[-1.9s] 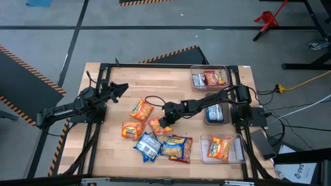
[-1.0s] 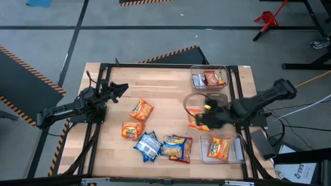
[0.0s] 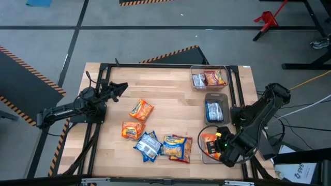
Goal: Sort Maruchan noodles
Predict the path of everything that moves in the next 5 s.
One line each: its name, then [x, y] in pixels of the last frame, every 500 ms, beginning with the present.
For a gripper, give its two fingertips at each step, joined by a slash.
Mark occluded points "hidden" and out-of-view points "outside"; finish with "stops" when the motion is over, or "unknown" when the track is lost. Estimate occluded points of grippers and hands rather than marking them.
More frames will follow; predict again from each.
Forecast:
robot's right gripper: [215, 147]/[216, 147] [212, 148]/[217, 147] [212, 150]/[219, 148] [212, 144]/[216, 143] [210, 144]/[212, 143] [209, 143]/[211, 142] [179, 135]/[182, 132] [174, 139]/[179, 132] [174, 143]/[178, 136] [176, 140]/[176, 140] [175, 134]/[175, 134]

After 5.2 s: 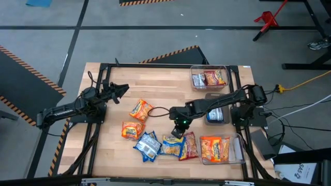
blue and yellow noodle packet: [172, 146] [172, 146] [173, 145] [173, 142] [173, 134] [174, 129] [174, 126] [173, 123] [175, 125] [174, 127] [172, 129]
dark red noodle packet: [187, 147] [187, 147] [187, 147] [186, 144] [187, 136] [187, 129] [188, 125] [188, 121] [187, 125] [186, 129] [186, 130]
robot's right gripper: [177, 134]/[177, 133] [174, 141]/[178, 133] [176, 143]/[179, 137] [176, 139]/[176, 139] [177, 130]/[177, 130] [176, 123]/[176, 123] [179, 121]/[179, 121] [180, 121]/[180, 121] [179, 122]/[179, 122] [176, 126]/[178, 124] [170, 130]/[175, 124]

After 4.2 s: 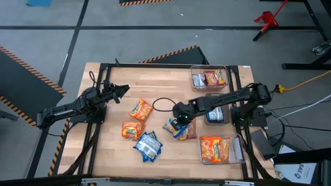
blue and yellow noodle packet: [175, 127] [173, 128] [171, 129] [172, 128] [183, 120] [195, 111] [203, 107] [208, 109] [212, 110] stops
dark red noodle packet: [186, 128] [186, 129] [186, 130] [185, 129] [180, 119] [174, 108] [171, 102] stops
robot's right gripper: [179, 123]/[179, 123] [172, 127]/[175, 123] [170, 130]/[174, 126] [170, 126]/[171, 126] [170, 114]/[170, 114] [185, 114]/[186, 114] [215, 100]/[215, 100] [221, 107]/[221, 107] [214, 113]/[215, 113] [214, 110]/[220, 109] [215, 104]/[216, 104]

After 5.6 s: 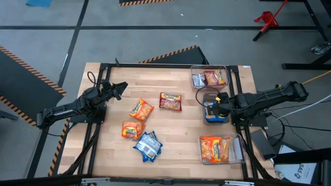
dark red noodle packet: [171, 102] [171, 102] [171, 102] [171, 102] [171, 102] [171, 103] [171, 105] [170, 107] stops
robot's right gripper: [215, 110]/[215, 110] [217, 111]/[217, 111] [196, 101]/[197, 100] [173, 103]/[179, 100] [170, 94]/[175, 87] [172, 101]/[175, 95] [175, 105]/[176, 101] [174, 103]/[174, 103] [176, 95]/[176, 95] [171, 104]/[172, 96] [174, 113]/[176, 106]

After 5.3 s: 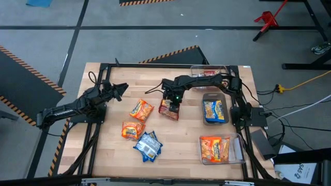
dark red noodle packet: [169, 110] [169, 107] [173, 96] [195, 66] [205, 68] [202, 73] [200, 76] stops
robot's left gripper: [127, 84]/[128, 85] [127, 84]/[128, 85] [127, 84]/[128, 86] [127, 84]/[128, 86] [127, 84]/[128, 86] [127, 84]/[128, 85] [127, 84]/[128, 86] [130, 92]/[131, 94] [132, 95]/[134, 97] [133, 103]/[134, 106] [131, 104]/[135, 109]
robot's right gripper: [174, 110]/[175, 110] [173, 105]/[173, 105] [178, 94]/[178, 94] [199, 67]/[199, 67] [209, 68]/[209, 68] [203, 76]/[203, 76] [201, 76]/[205, 76] [195, 76]/[201, 75] [189, 89]/[194, 86] [179, 97]/[185, 92] [174, 100]/[181, 94]

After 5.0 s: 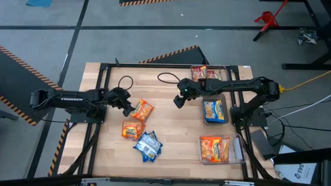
orange noodle packet: [142, 111] [143, 111] [147, 113] [149, 113] [151, 110] [154, 106] [156, 104] [157, 101] [159, 91] [158, 85] [158, 87]
robot's left gripper: [131, 104]/[135, 109] [136, 108]/[141, 113] [142, 112]/[145, 114] [146, 114]/[146, 114] [147, 111]/[148, 111] [152, 106]/[152, 106] [155, 104]/[155, 104] [156, 102]/[156, 102] [156, 90]/[156, 90] [154, 84]/[154, 84] [153, 87]/[153, 87]
robot's right gripper: [174, 100]/[181, 94] [174, 100]/[181, 94] [169, 100]/[174, 94] [170, 103]/[175, 97] [161, 106]/[167, 104] [159, 104]/[165, 102] [158, 104]/[163, 102] [160, 100]/[165, 100] [161, 86]/[164, 88] [161, 85]/[162, 88] [161, 83]/[162, 87]

